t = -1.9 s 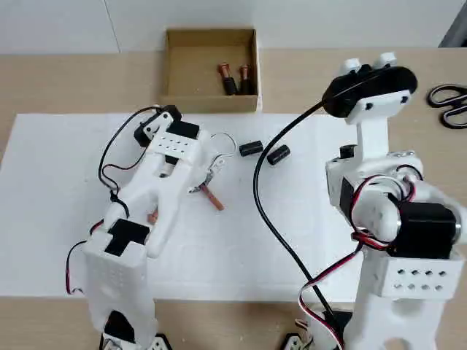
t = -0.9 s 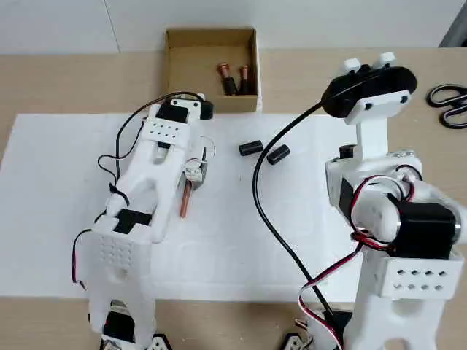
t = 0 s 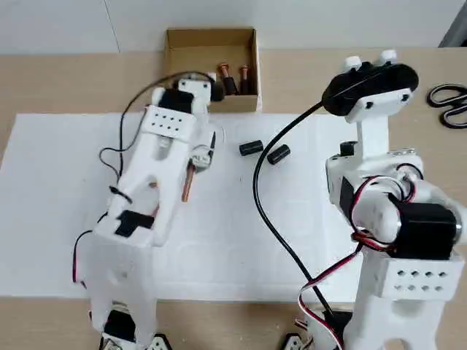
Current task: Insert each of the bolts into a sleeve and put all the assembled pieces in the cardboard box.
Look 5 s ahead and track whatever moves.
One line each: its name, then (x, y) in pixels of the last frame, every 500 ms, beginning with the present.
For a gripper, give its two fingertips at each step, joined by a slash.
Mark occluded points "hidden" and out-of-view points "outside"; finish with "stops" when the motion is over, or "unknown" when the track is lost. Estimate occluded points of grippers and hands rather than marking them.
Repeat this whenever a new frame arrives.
copper bolt: (190, 178) (184, 124) (166, 112) (165, 135) (194, 147) (213, 154) (216, 163) (216, 163) (218, 162) (221, 165) (228, 180)
black sleeve: (350, 151) (356, 184) hidden hidden hidden hidden hidden hidden hidden hidden hidden
left gripper: (186, 167)/(196, 170) (178, 120)/(191, 121) (159, 112)/(175, 111) (158, 135)/(175, 133) (186, 145)/(203, 142) (206, 152)/(224, 149) (210, 160)/(227, 157) (210, 162)/(228, 159) (212, 160)/(230, 156) (215, 164)/(233, 160) (221, 179)/(238, 176)
right gripper: (339, 158)/(360, 155) (343, 185)/(366, 183) (320, 188)/(341, 185) (282, 188)/(300, 182) (250, 200)/(266, 192) (232, 212)/(248, 203) stops

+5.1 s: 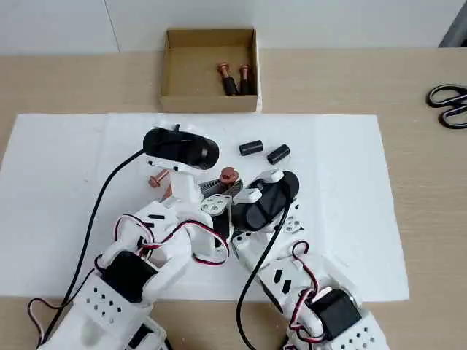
copper bolt: (229, 183) (233, 199) (235, 198) (238, 197) (270, 160) (253, 92) (230, 53) (220, 65) (211, 77) (209, 78) (207, 78)
black sleeve: hidden hidden hidden hidden (278, 160) (254, 102) (233, 62) (224, 73) (215, 85) (213, 85) (211, 85)
left gripper: (222, 182)/(239, 180) (224, 190)/(244, 195) (218, 187)/(243, 200) (195, 184)/(226, 188) (149, 194)/(176, 191) (133, 200)/(157, 199) (128, 203)/(152, 203) stops
right gripper: (232, 213)/(248, 203) (232, 213)/(248, 203) (232, 211)/(248, 201) (234, 208)/(250, 199) (262, 175)/(279, 166) (245, 105)/(263, 99) (226, 61)/(244, 55) (221, 67)/(243, 59) (216, 72)/(242, 62) (249, 77)/(275, 73) (274, 91)/(301, 91)

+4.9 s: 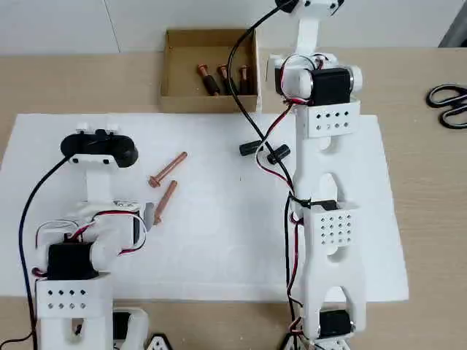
black sleeve: (278, 154) (278, 154) (278, 154) (279, 155) (279, 156) (270, 165) (260, 174) (263, 188) (263, 192) (265, 190) (269, 185)
right gripper: (274, 86)/(301, 86) (276, 110)/(302, 111) (278, 134)/(304, 136) (272, 144)/(296, 153) (265, 147)/(288, 162) (258, 159)/(279, 165) (251, 171)/(270, 168) (253, 185)/(271, 181) (254, 189)/(270, 184) (255, 188)/(272, 184) (259, 183)/(276, 179)

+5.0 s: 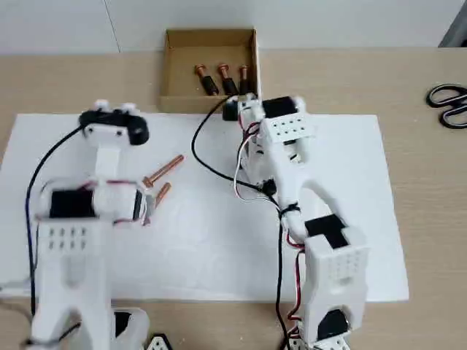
copper bolt: (156, 202) (155, 201) (153, 200) (168, 195) (184, 190) (184, 194) (183, 195) (183, 195) (183, 195) (182, 198) (181, 200)
black sleeve: (269, 185) (275, 178) (281, 170) hidden hidden hidden hidden hidden hidden hidden hidden
left gripper: (128, 202)/(152, 202) (135, 203)/(154, 206) (142, 205)/(155, 211) (156, 197)/(165, 205) (170, 190)/(174, 201) (167, 182)/(175, 196) (165, 163)/(185, 170) (163, 170)/(184, 166) (161, 184)/(180, 168) (164, 192)/(178, 178) (167, 200)/(177, 189)
right gripper: (259, 183)/(276, 179) (266, 176)/(282, 172) (272, 169)/(289, 166) (287, 157)/(304, 153) (309, 138)/(328, 135) stops

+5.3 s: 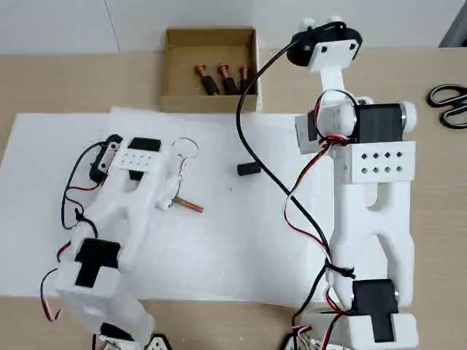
copper bolt: (181, 202) (172, 192) (157, 201) (147, 198) (160, 181) (186, 144) (200, 112) (208, 121) (237, 148) (242, 161) (243, 173)
black sleeve: hidden hidden hidden hidden (338, 143) (335, 183) hidden hidden hidden hidden hidden
left gripper: (169, 205)/(176, 195) (162, 186)/(173, 182) (152, 191)/(163, 192) (140, 192)/(152, 190) (154, 170)/(166, 170) (179, 132)/(193, 133) (194, 108)/(209, 109) (202, 121)/(219, 119) (230, 147)/(247, 145) (235, 160)/(252, 159) (235, 171)/(254, 173)
right gripper: (310, 138)/(328, 135) (310, 138)/(328, 135) (310, 138)/(328, 135) (315, 134)/(334, 131) (327, 148)/(349, 145) (301, 186)/(322, 180) (253, 190)/(270, 182) (243, 205)/(259, 195) stops

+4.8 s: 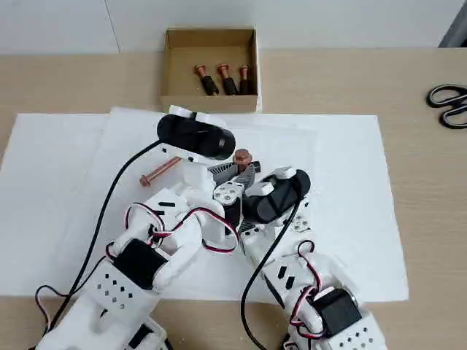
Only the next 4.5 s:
copper bolt: (206, 79) (206, 79) (206, 79) (206, 79) (206, 79) (206, 79) (200, 80) (190, 82) (182, 85) (182, 85)
black sleeve: (209, 85) (209, 85) (209, 85) (209, 85) (209, 85) (209, 85) (203, 86) (194, 89) (186, 90) (186, 90)
copper bolt: (242, 166) (245, 185) (256, 192) (272, 146) (260, 55) (239, 52) (225, 71) (227, 74) stops
black sleeve: hidden hidden hidden (273, 156) (262, 65) (241, 61) (227, 79) (230, 82) stops
copper bolt with black sleeve: (228, 79) (228, 79) (228, 79) (228, 79) (228, 79) (227, 80) (215, 81) (204, 83) (197, 85) (197, 85)
left gripper: (236, 166)/(252, 166) (233, 178)/(257, 185) (204, 177)/(241, 183) (151, 172)/(207, 166) (136, 185)/(196, 175) (136, 187)/(196, 178) (136, 186)/(196, 176) (138, 194)/(196, 188) (140, 203)/(196, 200) (140, 203)/(196, 200)
right gripper: (242, 207)/(258, 198) (243, 207)/(259, 198) (251, 204)/(267, 195) (264, 159)/(282, 152) (252, 70)/(271, 64) (232, 62)/(249, 57) (230, 53)/(264, 45) (265, 47)/(302, 42) (303, 40)/(340, 36) (317, 17)/(358, 14)

